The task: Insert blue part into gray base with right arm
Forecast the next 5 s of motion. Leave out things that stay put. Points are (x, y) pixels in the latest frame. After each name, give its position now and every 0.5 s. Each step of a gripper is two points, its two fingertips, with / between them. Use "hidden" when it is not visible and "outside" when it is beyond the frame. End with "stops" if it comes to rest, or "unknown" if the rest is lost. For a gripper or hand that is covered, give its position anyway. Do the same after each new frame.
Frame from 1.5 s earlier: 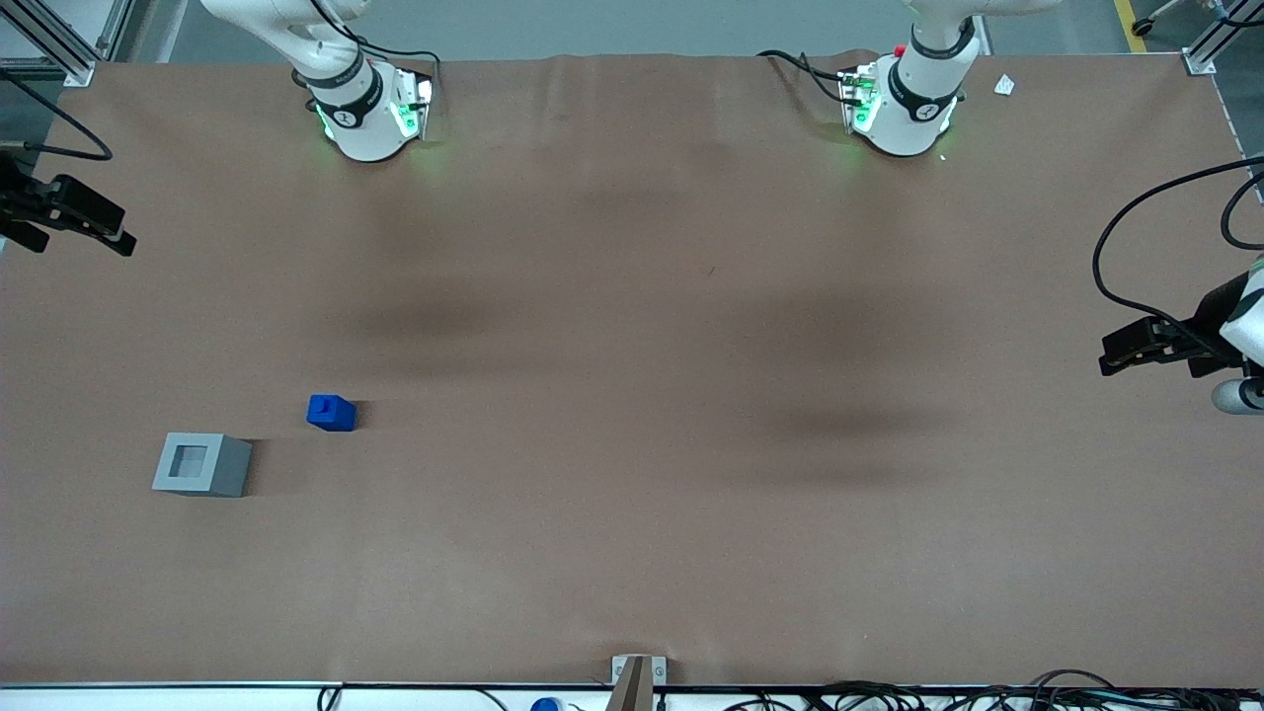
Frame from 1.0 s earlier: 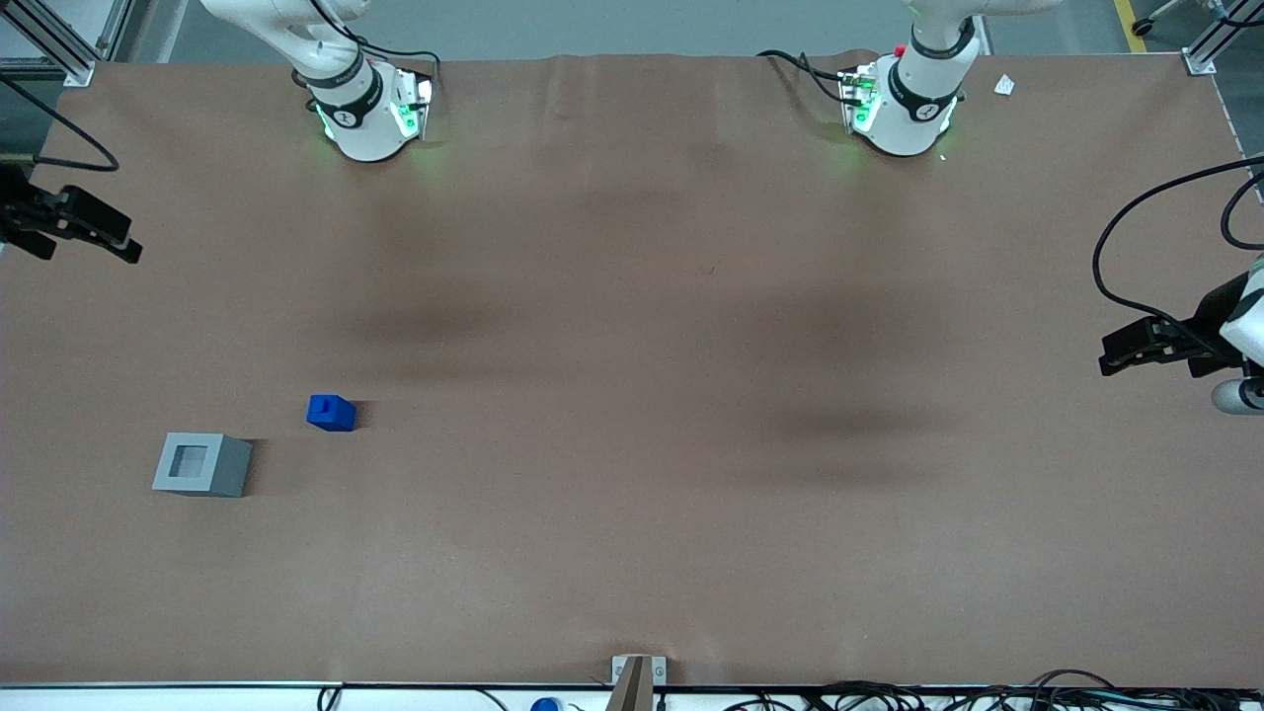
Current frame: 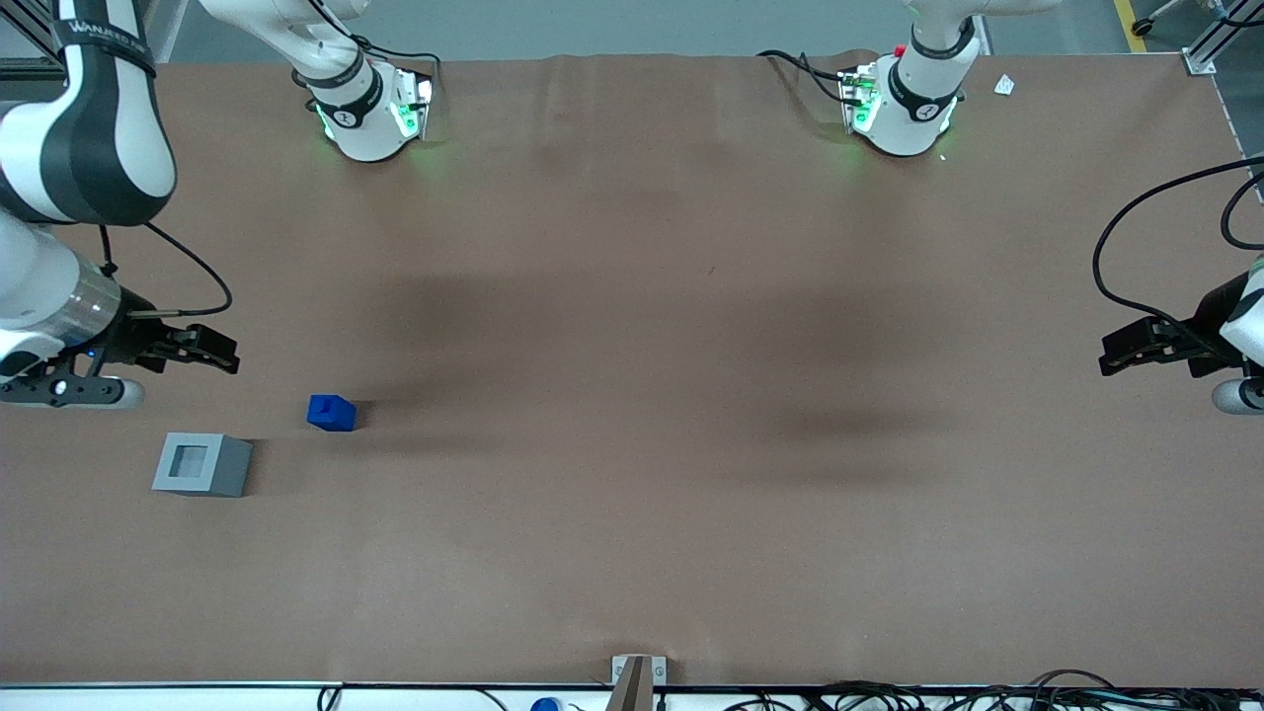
blue part: (332, 413) (332, 413) (332, 413) (332, 413) (332, 413) (332, 413) (330, 413) (274, 419) (203, 428) (156, 439) (150, 452)
gripper: (166, 366)/(233, 367) (218, 387)/(279, 389) (257, 401)/(314, 403) (281, 413)/(334, 415) (294, 411)/(342, 413) (304, 410)/(343, 412) (313, 411)/(341, 412) (287, 415)/(316, 417) (187, 421)/(219, 426) (134, 429)/(169, 433) (129, 449)/(162, 452)

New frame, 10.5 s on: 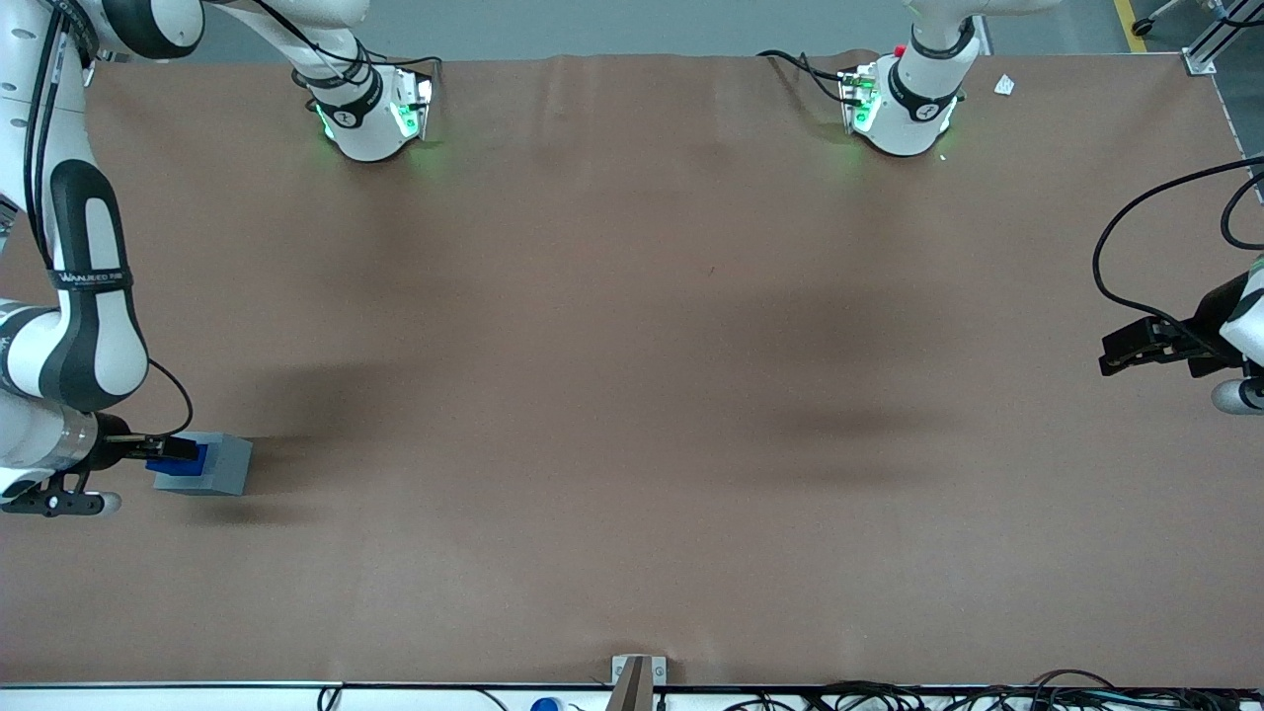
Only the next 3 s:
gripper: (141, 453)/(195, 454) (135, 454)/(193, 454) (83, 394)/(152, 394) (81, 324)/(159, 326) (114, 267)/(192, 269) (110, 254)/(187, 255) unknown

